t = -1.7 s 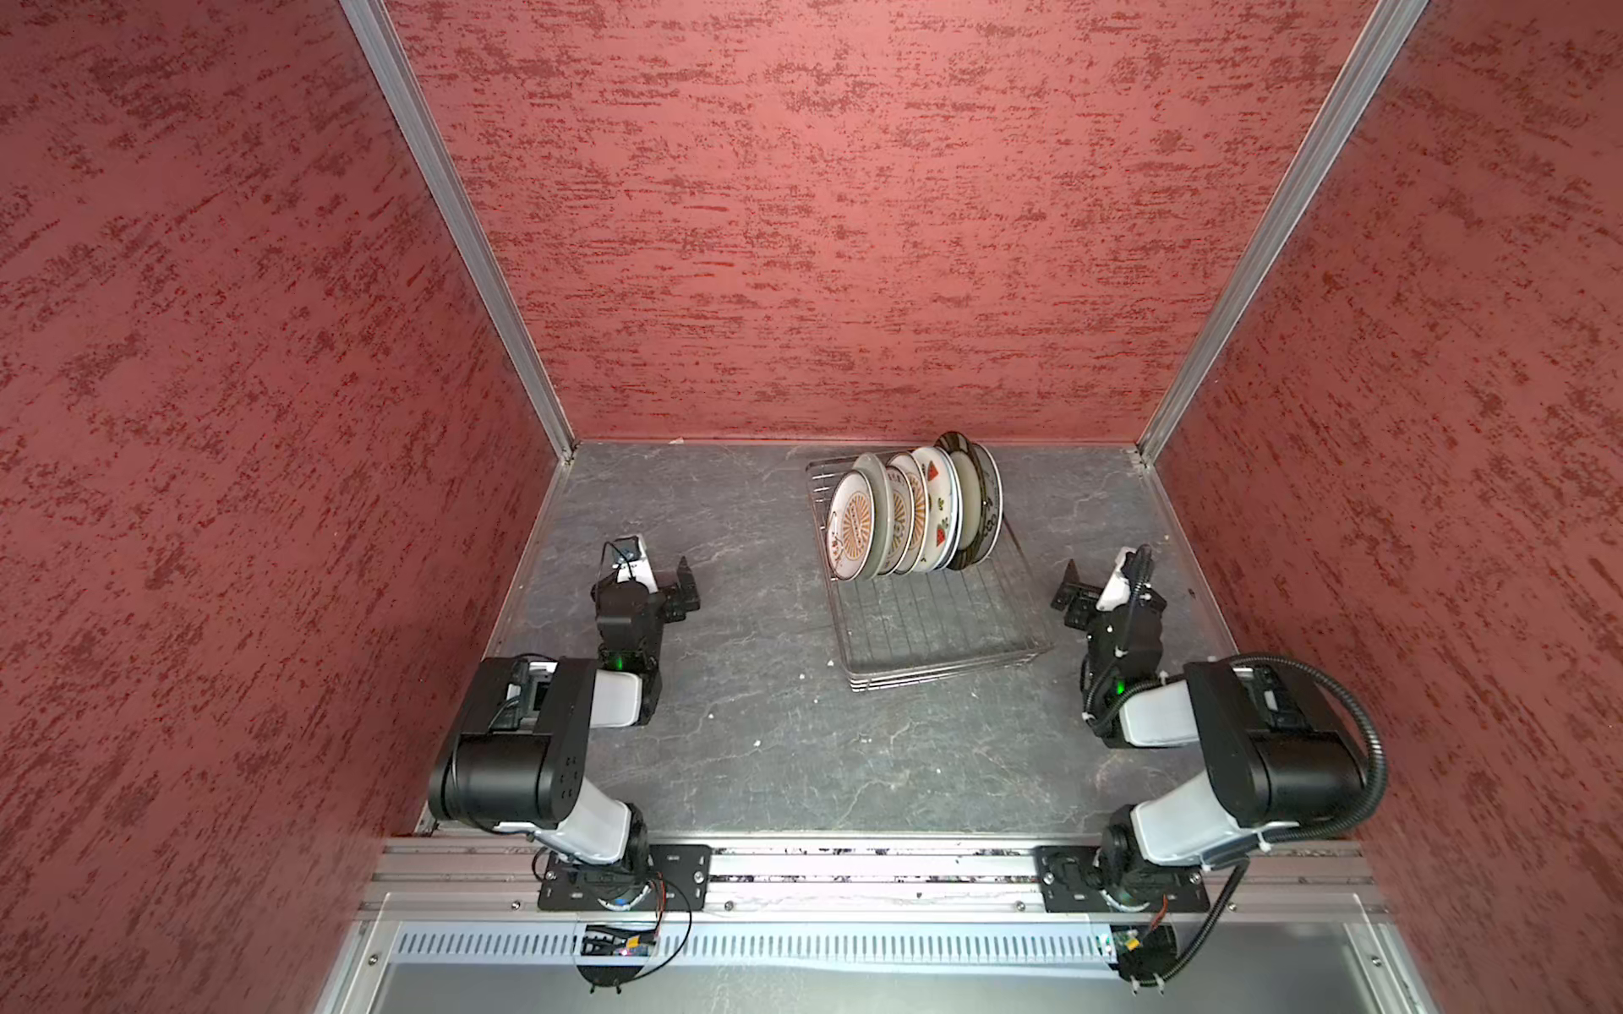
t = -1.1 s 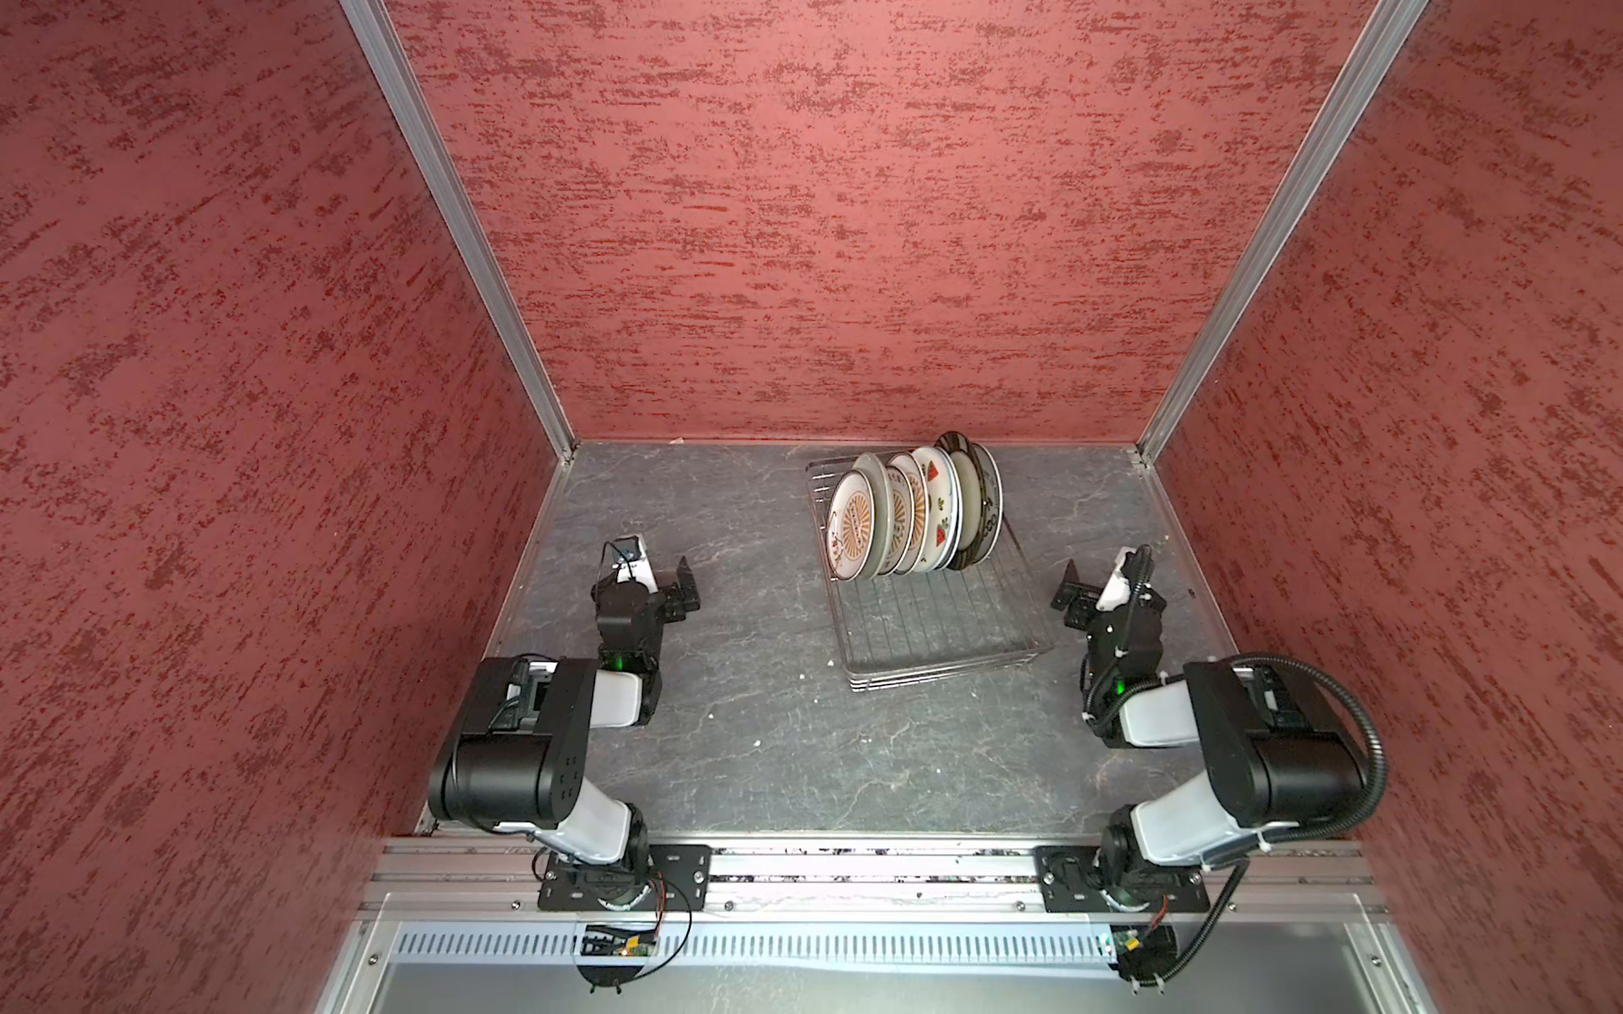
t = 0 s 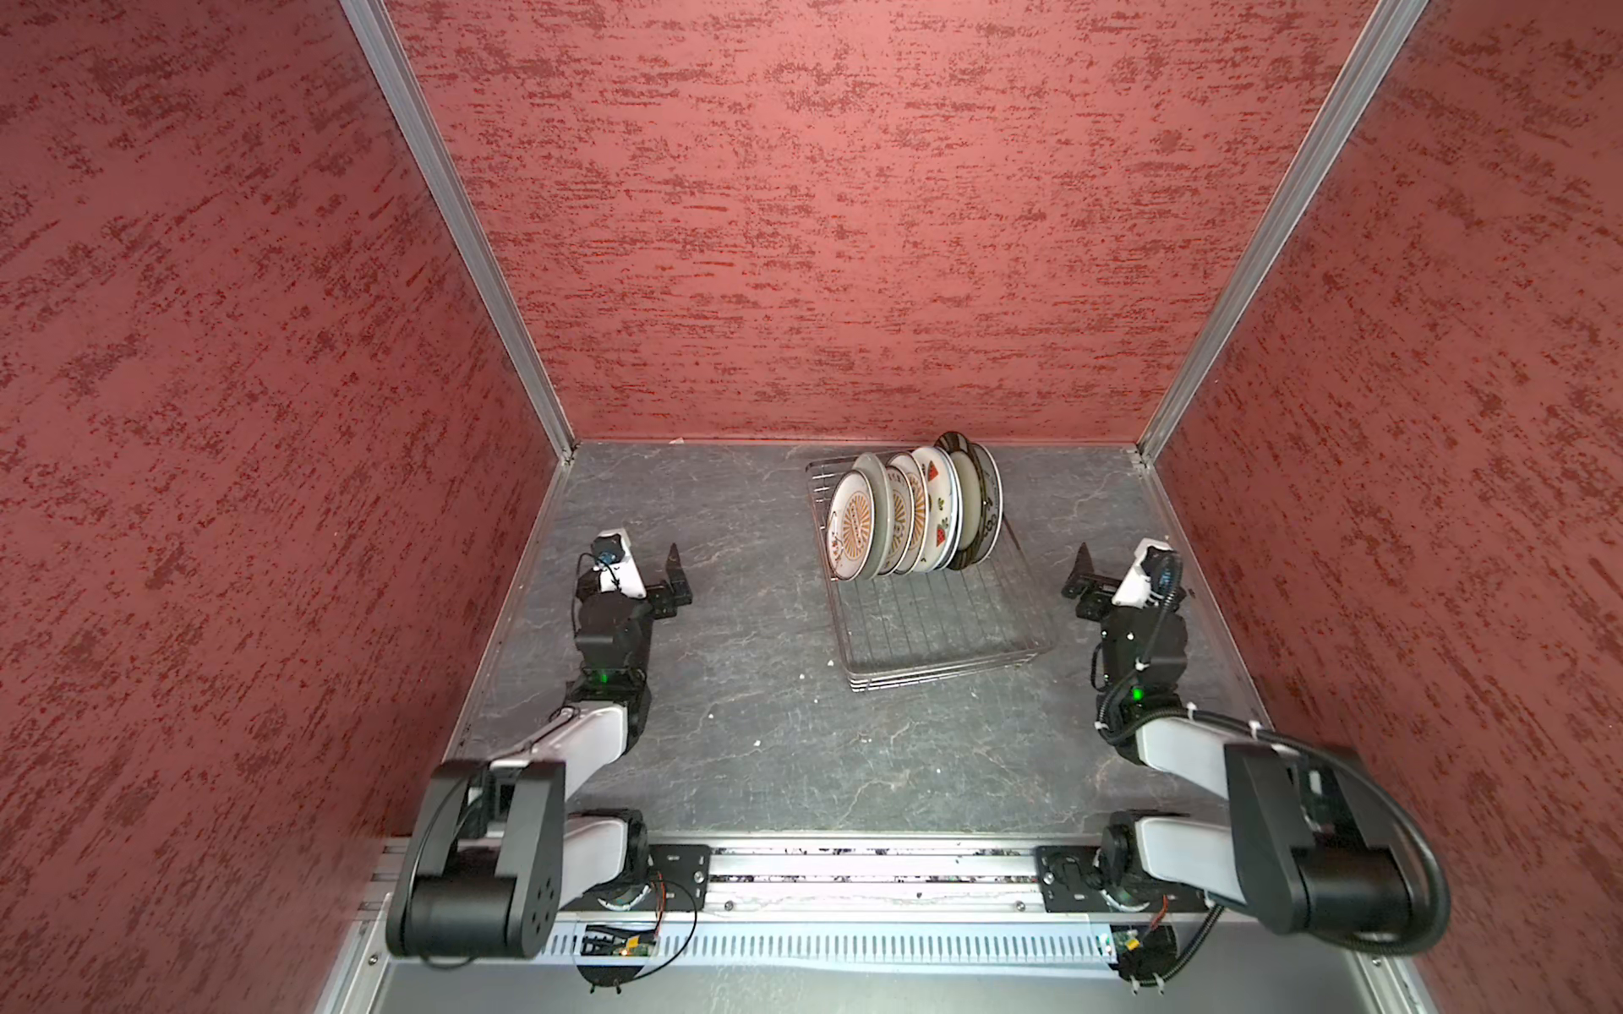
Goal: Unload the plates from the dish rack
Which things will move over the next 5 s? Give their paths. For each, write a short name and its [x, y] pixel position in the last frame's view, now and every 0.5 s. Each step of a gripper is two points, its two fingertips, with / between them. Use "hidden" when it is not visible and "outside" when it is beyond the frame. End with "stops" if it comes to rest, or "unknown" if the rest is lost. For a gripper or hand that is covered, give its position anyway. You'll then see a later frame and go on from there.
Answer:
robot's left gripper: [610, 556]/[674, 547] [640, 535]/[681, 521] [752, 519]/[786, 524] [794, 514]/[837, 520] [811, 516]/[854, 521] [816, 517]/[860, 521] [818, 517]/[861, 521] [825, 520]/[866, 526] [819, 524]/[861, 530] [803, 531]/[850, 533] [798, 526]/[846, 530]
robot's right gripper: [1084, 546]/[1150, 561] [1118, 532]/[1171, 547] [1074, 487]/[1110, 495] [986, 423]/[1025, 432] [965, 448]/[993, 451] [962, 459]/[983, 460] [966, 474]/[982, 475] [972, 495]/[985, 495] [975, 498]/[985, 499] [981, 498]/[990, 498] [1013, 479]/[1024, 479]

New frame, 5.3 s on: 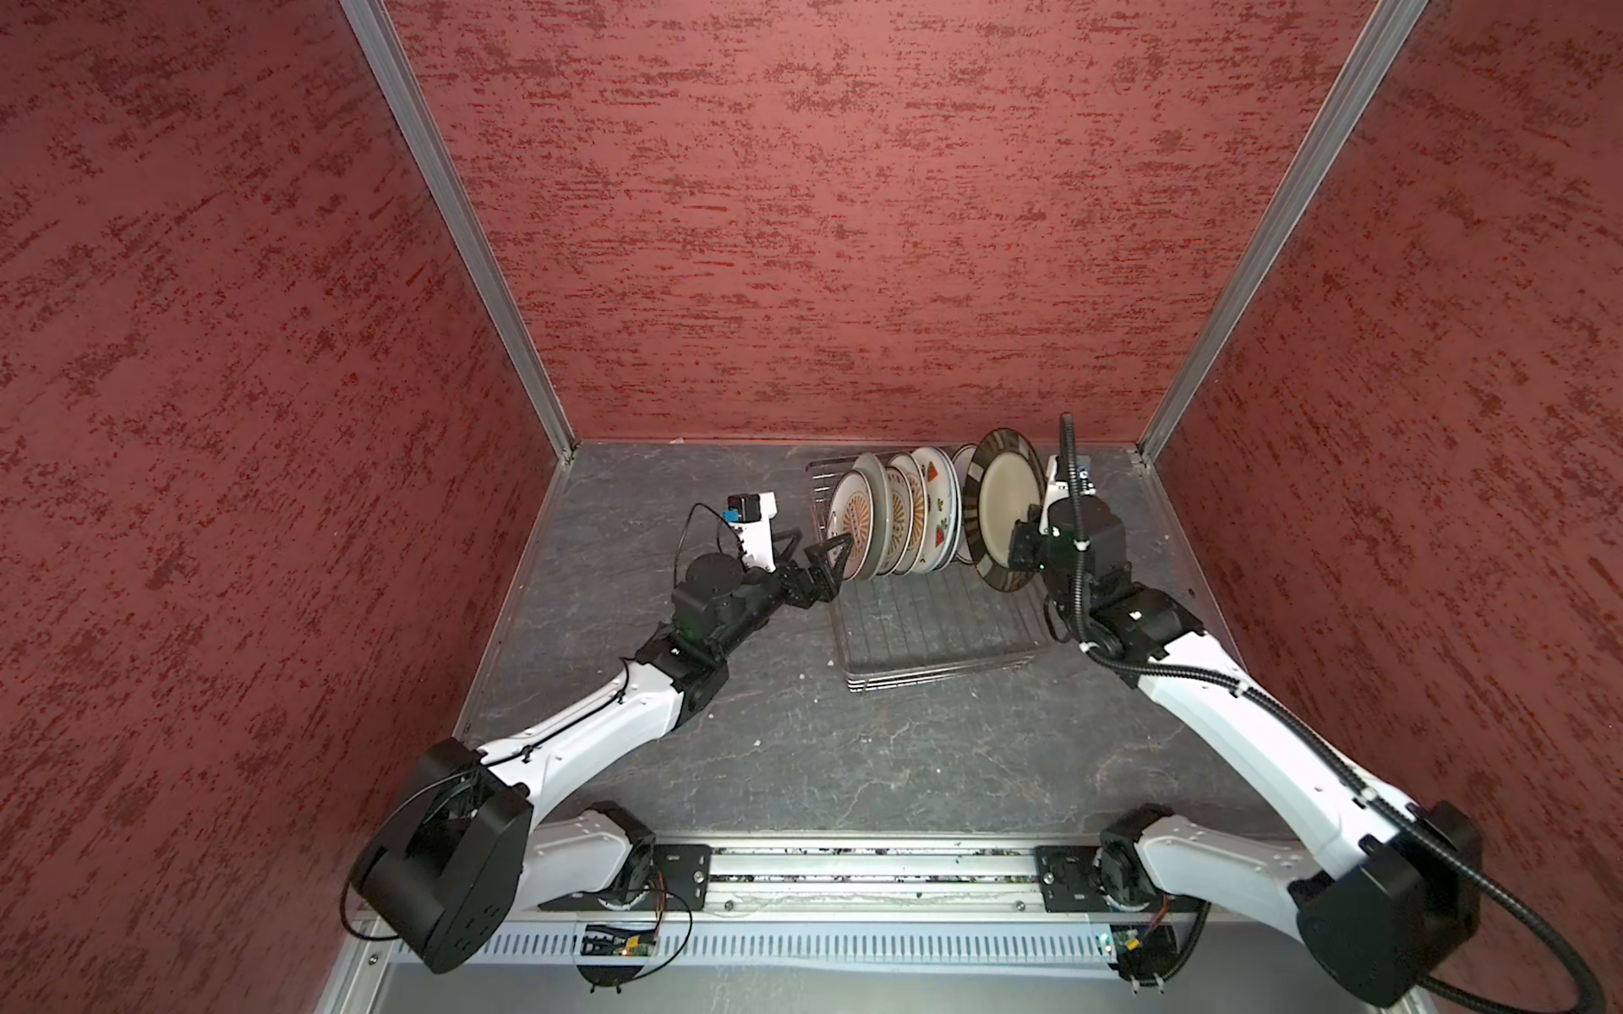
cream plate with dark striped rim: [1004, 510] [1018, 521] [989, 538] [917, 583] [898, 581] [898, 578] [893, 578] [874, 583] [821, 574] [760, 570] [713, 576]
robot's left gripper: [803, 531]/[850, 538] [804, 536]/[850, 548] [807, 567]/[852, 576] [809, 600]/[844, 606] [824, 609]/[851, 604] [842, 600]/[850, 596] [843, 592]/[845, 590] [828, 598]/[830, 596] [769, 596]/[771, 594] [717, 598]/[718, 595] [670, 614]/[670, 611]
robot's right gripper: [1028, 509]/[1039, 510] [1045, 523]/[1055, 524] [1022, 543]/[1030, 543] [953, 580]/[956, 581] [936, 577]/[938, 580] [935, 578]/[937, 582] [929, 577]/[932, 582] [920, 563]/[934, 582] [932, 567]/[951, 565] [906, 573]/[951, 559] [869, 566]/[918, 547]

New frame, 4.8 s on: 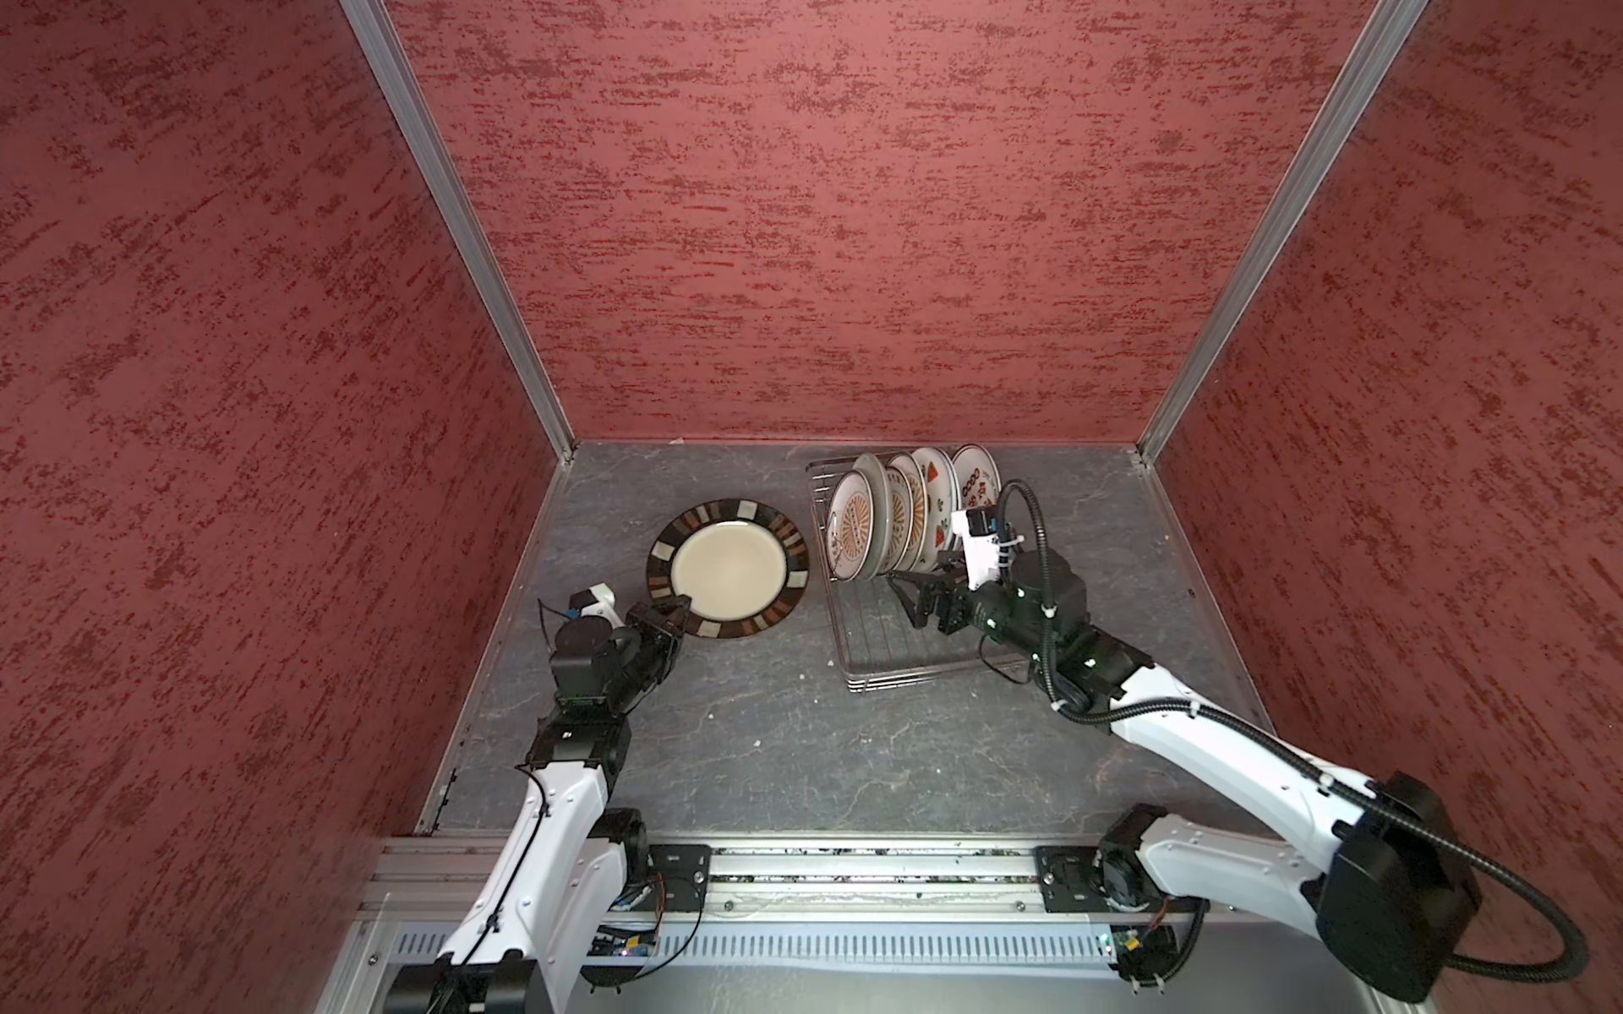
cream plate with dark striped rim: [728, 568] [696, 585] [679, 595] [674, 583] [670, 554] stops
robot's left gripper: [687, 601]/[688, 598] [657, 624]/[657, 621] [653, 634]/[654, 631] [642, 624]/[642, 621] [650, 581]/[651, 578] [635, 576]/[637, 564] [623, 593]/[628, 566] [608, 619]/[618, 573] [644, 618]/[670, 574] [734, 598]/[770, 594] [772, 612]/[806, 620]
robot's right gripper: [887, 575]/[935, 557] [848, 569]/[895, 545] [800, 554]/[847, 528] [770, 563]/[813, 538] [751, 572]/[792, 546] [745, 575]/[785, 548] [744, 575]/[784, 547] [749, 579]/[788, 549] [787, 565]/[833, 536] [860, 535]/[917, 527] [886, 524]/[941, 523]

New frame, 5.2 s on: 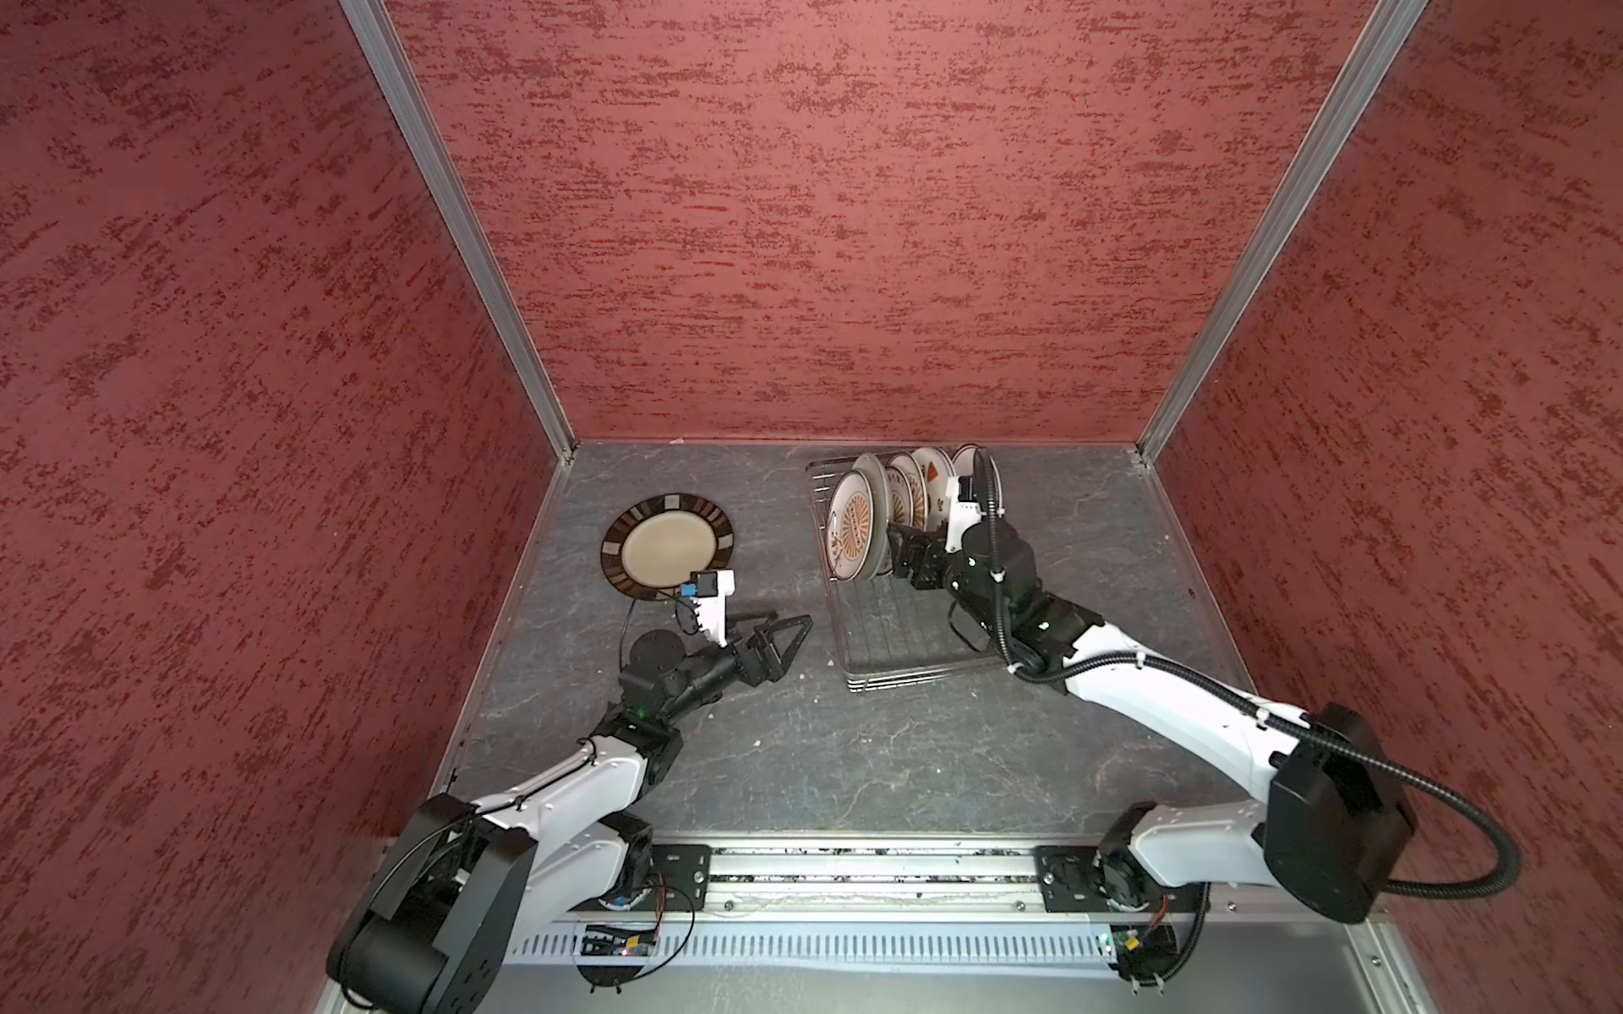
robot's right gripper: [889, 528]/[940, 528] [875, 506]/[912, 504] [876, 497]/[897, 496] [879, 498]/[899, 497] [889, 504]/[912, 503] [912, 494]/[935, 494] [905, 493]/[928, 493] [880, 506]/[900, 505] [885, 501]/[900, 501] [885, 486]/[892, 485] [899, 469]/[906, 468]

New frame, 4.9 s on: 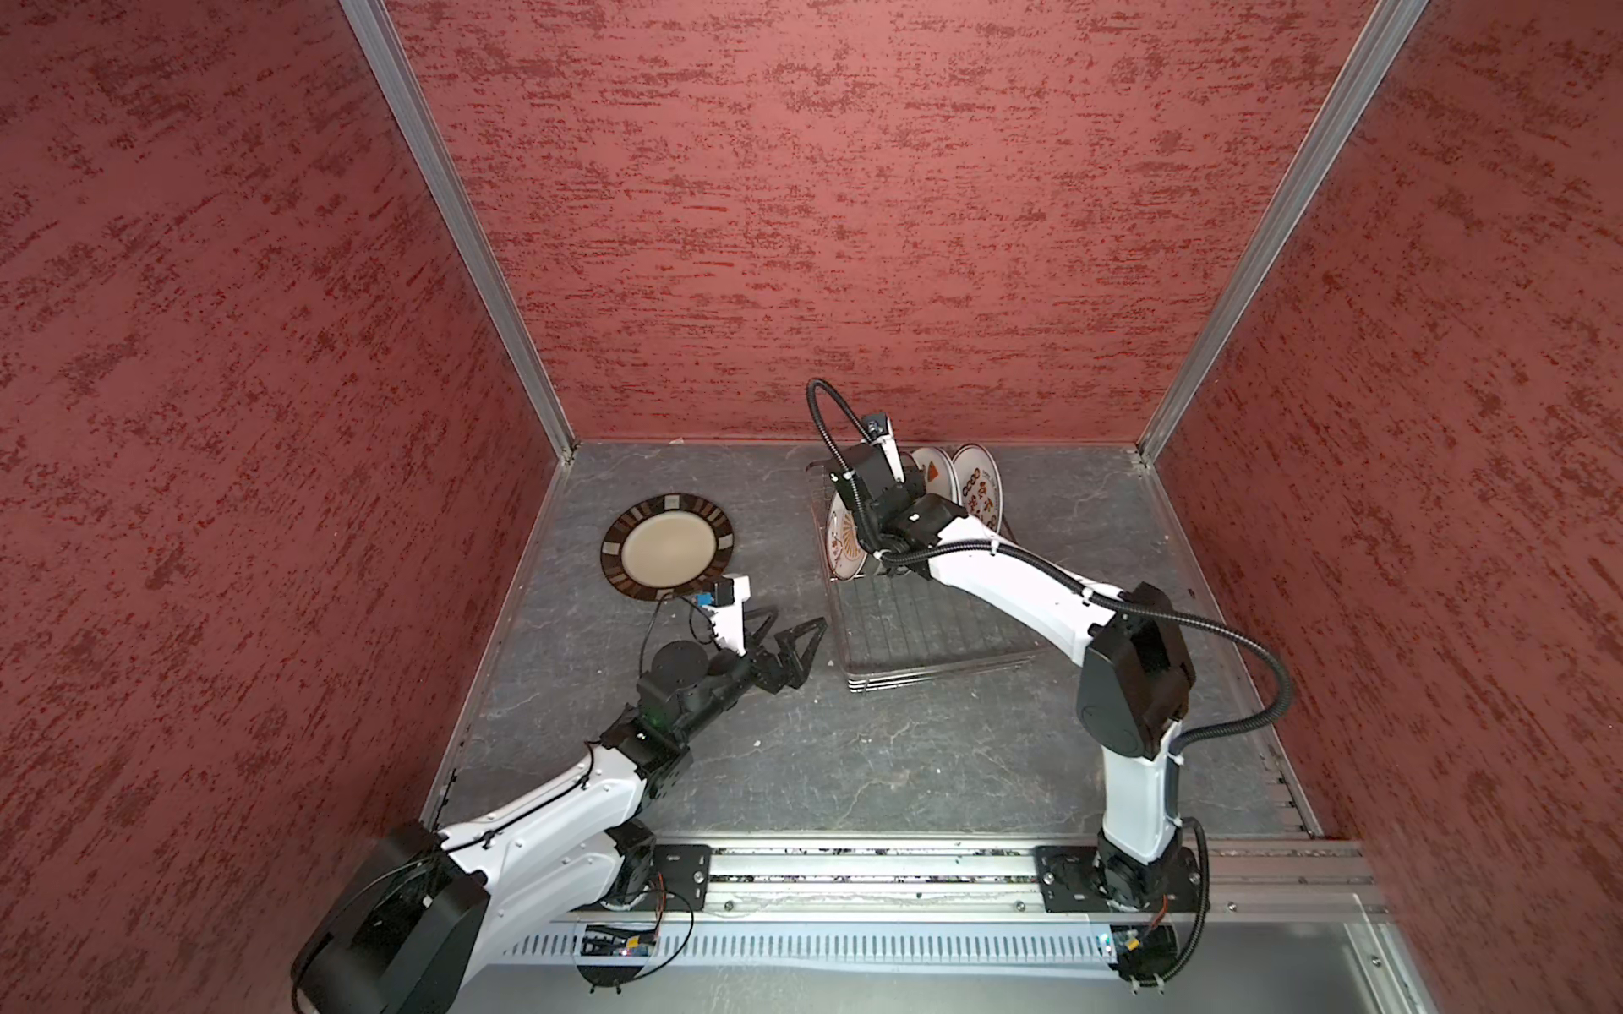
plain off-white plate: [872, 512] [898, 517] [925, 538] [885, 584] [847, 605] [832, 610] [824, 613] [814, 620] [798, 615] [755, 587] [708, 571]
robot's left gripper: [780, 609]/[824, 622] [777, 608]/[821, 622] [764, 606]/[809, 620] [773, 615]/[811, 629] [783, 628]/[800, 627] [779, 631]/[786, 628] [778, 630]/[780, 628] [771, 643]/[773, 642] [754, 637]/[756, 635] [715, 614]/[717, 611] [673, 607]/[674, 603]
robot's right gripper: [895, 471]/[902, 470] [939, 471]/[947, 470] [966, 502]/[975, 501] [929, 543]/[935, 542] [887, 560]/[891, 560] [867, 564]/[871, 563] [860, 565]/[864, 565] [835, 571]/[857, 564] [847, 575]/[881, 562] [849, 589]/[884, 564] [778, 585]/[816, 552]

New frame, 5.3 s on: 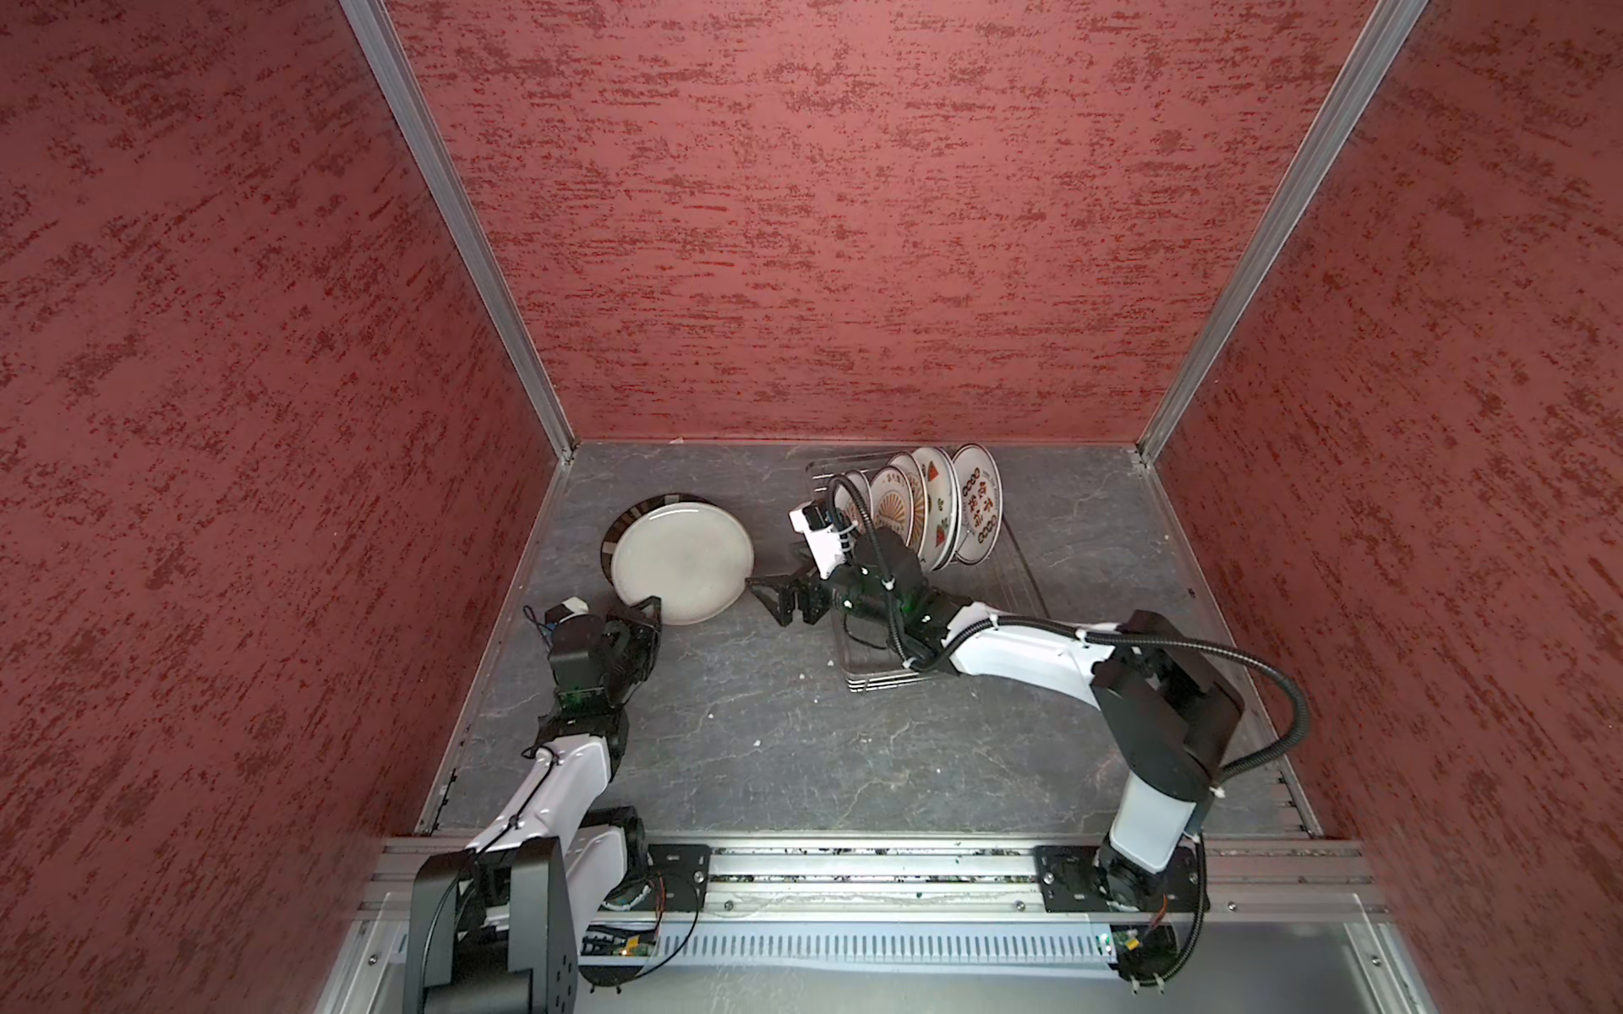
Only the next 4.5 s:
robot's left gripper: [656, 602]/[657, 598] [640, 590]/[641, 586] [637, 586]/[637, 582] [638, 577]/[639, 572] [635, 578]/[637, 564] [624, 585]/[628, 559] [621, 585]/[626, 556] [622, 586]/[631, 550] [610, 588]/[619, 544] [614, 591]/[635, 544]
robot's right gripper: [747, 582]/[789, 550] [707, 596]/[747, 563] [702, 598]/[744, 567] [703, 597]/[745, 566] [706, 600]/[749, 569] [709, 605]/[751, 573] [713, 609]/[755, 577] [714, 609]/[756, 577] [714, 611]/[756, 578] [724, 618]/[767, 576]

